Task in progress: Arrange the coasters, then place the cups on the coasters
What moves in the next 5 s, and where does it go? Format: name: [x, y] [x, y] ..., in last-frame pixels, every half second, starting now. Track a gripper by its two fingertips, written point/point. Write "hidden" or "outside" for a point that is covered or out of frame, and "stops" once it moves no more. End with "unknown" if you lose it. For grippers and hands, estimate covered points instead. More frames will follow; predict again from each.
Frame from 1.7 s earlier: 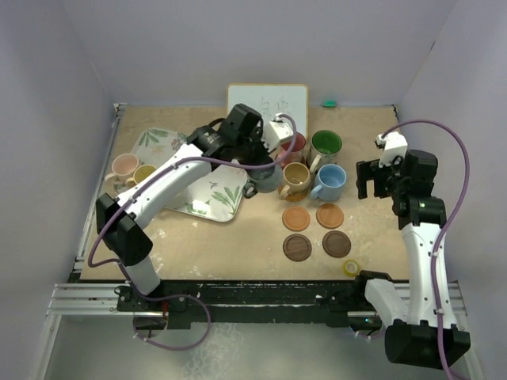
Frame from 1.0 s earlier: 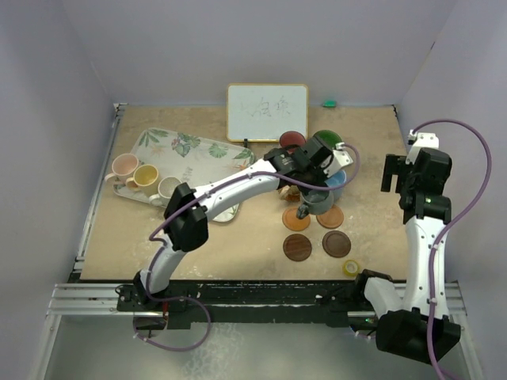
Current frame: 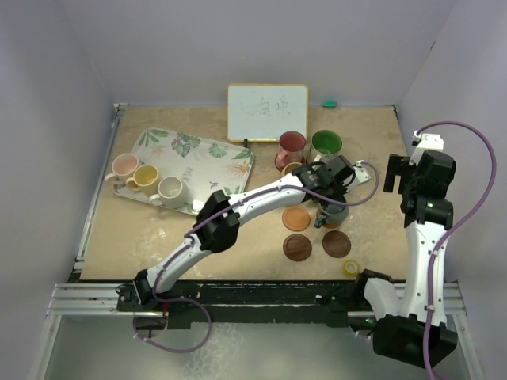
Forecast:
robot's left gripper: [328, 195]/[329, 198] [328, 196]/[329, 198] [328, 197]/[329, 199] [327, 198]/[328, 200] [327, 198]/[328, 201] [327, 198]/[329, 201] [329, 196]/[331, 200] [331, 196]/[334, 203] [320, 181]/[324, 194] [232, 145]/[246, 163] [161, 149]/[180, 163]
robot's right gripper: [395, 179]/[430, 183] [395, 179]/[430, 182] [393, 178]/[429, 182] [393, 178]/[429, 182] [393, 178]/[429, 182] [393, 179]/[429, 182] [393, 179]/[428, 182] [392, 178]/[427, 182] [388, 179]/[423, 181] [371, 173]/[404, 170] [349, 173]/[378, 164]

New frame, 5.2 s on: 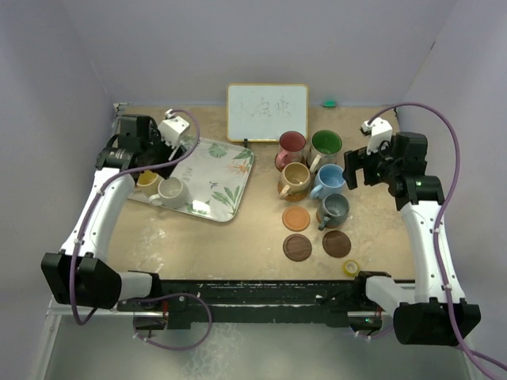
white mug: [171, 192] [171, 192] [171, 192] [177, 192] [182, 186] [193, 186] [195, 188] [196, 189] [196, 189] [200, 184] [225, 164]
robot's left gripper: [157, 154]/[174, 167] [169, 168]/[176, 180] [171, 178]/[173, 183] [172, 183]/[173, 185] [173, 178]/[175, 179] [182, 177]/[184, 178] [184, 178]/[187, 181] [181, 174]/[188, 179] [184, 180]/[187, 182] [187, 180]/[189, 181] [212, 153]/[214, 154]
robot's right gripper: [344, 174]/[372, 163] [341, 179]/[368, 168] [342, 179]/[370, 168] [342, 180]/[369, 168] [341, 180]/[369, 168] [341, 179]/[368, 168] [341, 179]/[369, 168] [341, 179]/[369, 168] [341, 179]/[369, 168] [323, 170]/[347, 156] [273, 159]/[293, 142]

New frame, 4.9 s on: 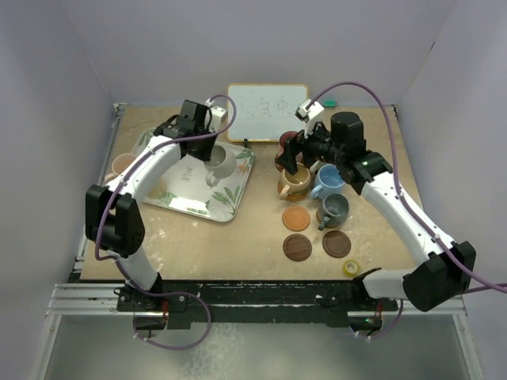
white mug: [219, 163] [252, 171] [278, 203] [295, 218] [296, 217] stops
robot's left gripper: [208, 156]/[210, 157] [241, 160]/[243, 161] [277, 187]/[278, 190] [295, 200]/[296, 202] [294, 200]/[295, 202] [292, 202]/[293, 204] [293, 202]/[294, 204] [296, 199]/[299, 205] [291, 176]/[296, 188] [220, 138]/[236, 155] [145, 138]/[167, 150]
robot's right gripper: [276, 159]/[296, 142] [289, 160]/[312, 142] [333, 165]/[361, 157] [352, 170]/[382, 167] stops

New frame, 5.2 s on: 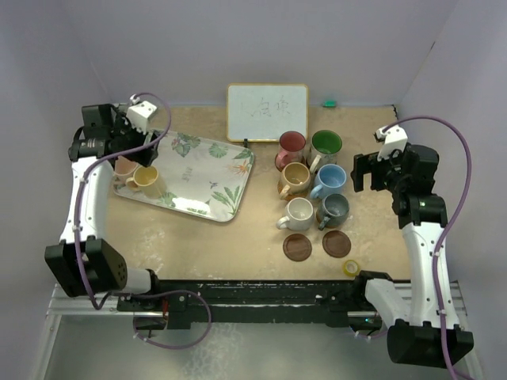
yellow mug: [149, 181] [149, 181] [150, 182] [151, 182] [163, 185] [186, 191] [189, 191] [192, 187] [204, 180] [215, 172] [224, 167]
robot's left gripper: [137, 142]/[158, 154] [136, 149]/[149, 165] [144, 159]/[150, 173] [152, 168]/[154, 175] [158, 174]/[159, 175] [181, 181]/[183, 183] [179, 181]/[183, 183] [182, 182]/[183, 182] [191, 166]/[192, 167] [203, 160]/[205, 160] [211, 164]/[213, 164]
robot's right gripper: [352, 173]/[383, 164] [352, 173]/[383, 164] [351, 174]/[382, 166] [352, 174]/[382, 166] [351, 175]/[382, 166] [351, 175]/[382, 166] [351, 175]/[381, 166] [345, 173]/[374, 164] [296, 154]/[318, 140] [233, 155]/[251, 142] [225, 162]/[242, 154]

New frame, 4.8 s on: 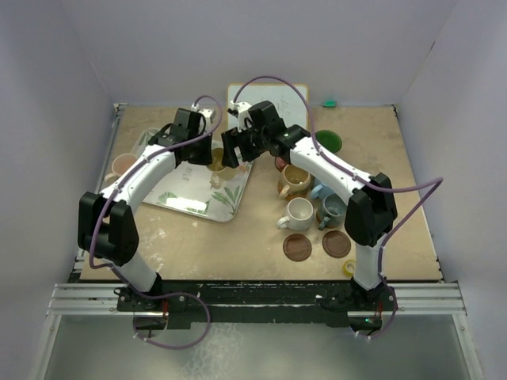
yellow mug: [223, 166] [227, 168] [230, 170] [229, 173] [231, 175] [232, 180] [247, 180] [284, 193] [318, 213] [337, 229] [336, 241]
robot's left gripper: [210, 161]/[212, 161] [214, 164]/[216, 164] [216, 165]/[218, 165] [217, 166]/[219, 166] [218, 165]/[220, 166] [226, 159]/[230, 159] [215, 161]/[223, 165] [201, 152]/[215, 160] [184, 147]/[200, 154] [183, 147]/[198, 154] [185, 150]/[200, 158]
robot's right gripper: [224, 162]/[241, 153] [228, 161]/[241, 155] [231, 162]/[240, 158] [233, 161]/[237, 159] [236, 161]/[236, 161] [238, 168]/[239, 167] [250, 167]/[250, 167] [291, 175]/[292, 175] [328, 204]/[329, 203] [345, 210]/[345, 210] [342, 224]/[343, 223]

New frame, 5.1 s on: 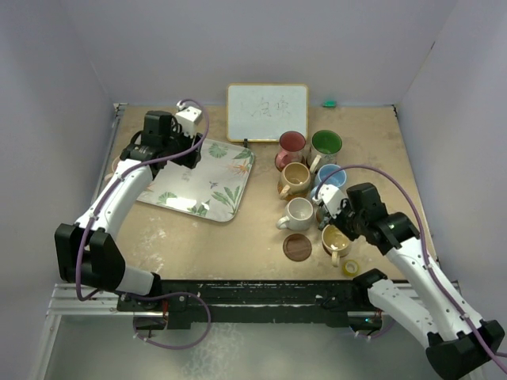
robot's right gripper: [341, 225]/[341, 224] [340, 221]/[341, 221] [341, 222]/[342, 221] [343, 222]/[344, 222] [347, 225]/[349, 223] [345, 230]/[350, 221] [343, 228]/[346, 221] [346, 227]/[346, 225] [348, 230]/[349, 229] stops

